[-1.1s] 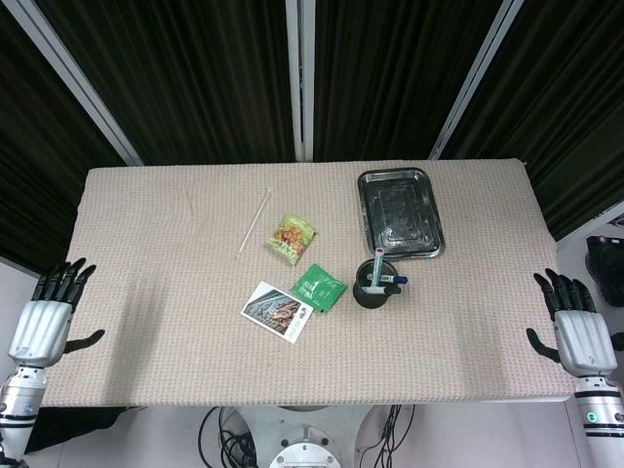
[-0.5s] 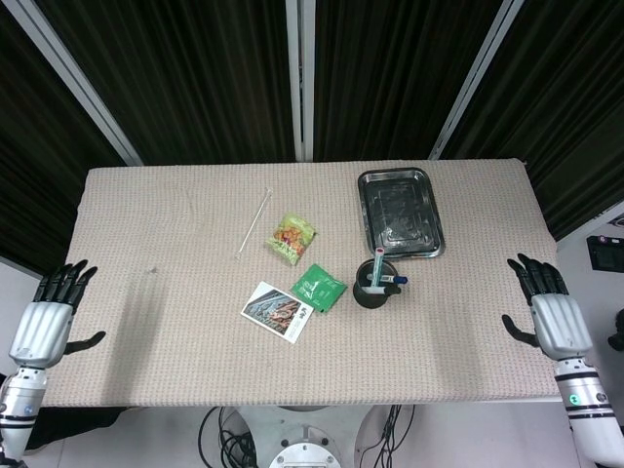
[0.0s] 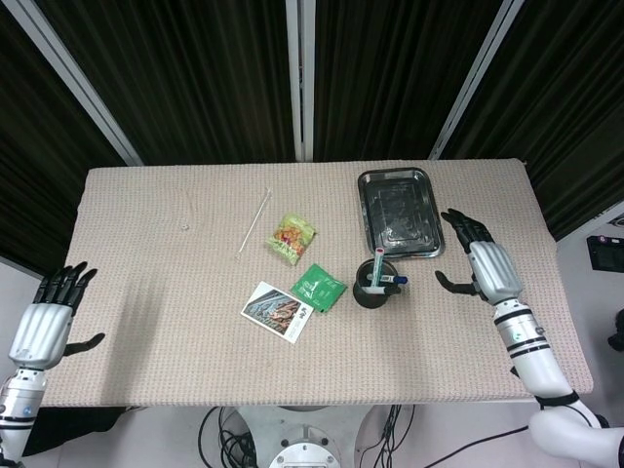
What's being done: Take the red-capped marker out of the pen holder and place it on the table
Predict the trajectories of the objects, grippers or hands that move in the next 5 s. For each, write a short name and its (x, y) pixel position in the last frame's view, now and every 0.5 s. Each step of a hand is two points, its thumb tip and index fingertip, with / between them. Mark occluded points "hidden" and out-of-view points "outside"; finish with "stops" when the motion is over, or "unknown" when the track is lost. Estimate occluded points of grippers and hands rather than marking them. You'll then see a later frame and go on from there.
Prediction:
red-capped marker: (376, 270) (376, 270) (376, 270) (376, 270) (376, 271) (376, 271) (375, 270) (381, 265) (391, 256) (432, 310) (452, 331)
left robot hand: (104, 335)/(97, 269) (104, 335)/(97, 269) (99, 336)/(90, 270) (96, 336)/(86, 270) (94, 336)/(84, 270) (93, 336)/(83, 270) (93, 336)/(83, 270) (93, 337)/(82, 271) (94, 337)/(83, 271) (95, 340)/(85, 273) (95, 343)/(85, 278)
right robot hand: (437, 272)/(442, 214) (397, 271)/(398, 221) (382, 269)/(380, 228) (379, 265)/(377, 241) (380, 267)/(378, 247) (381, 268)/(379, 249) (381, 267)/(378, 252) (386, 264)/(384, 250) (400, 258)/(397, 245) (440, 314)/(436, 301) (457, 338)/(452, 326)

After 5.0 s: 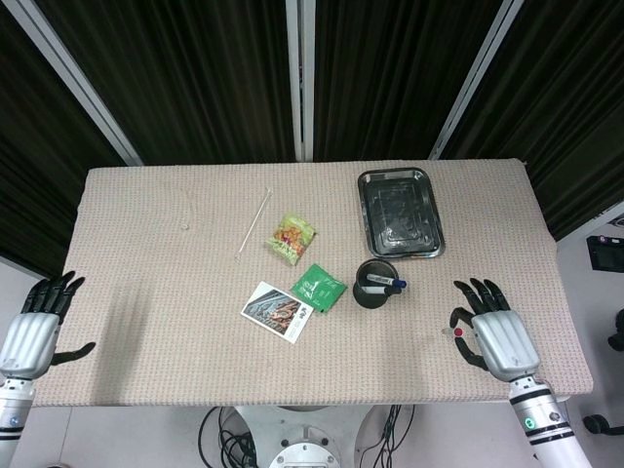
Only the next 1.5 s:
red-capped marker: (452, 331) (428, 327) (396, 340) (396, 340)
right robot hand: (457, 338)/(452, 326) (428, 333)/(423, 322) (409, 339)/(401, 284) (509, 328)/(516, 270)

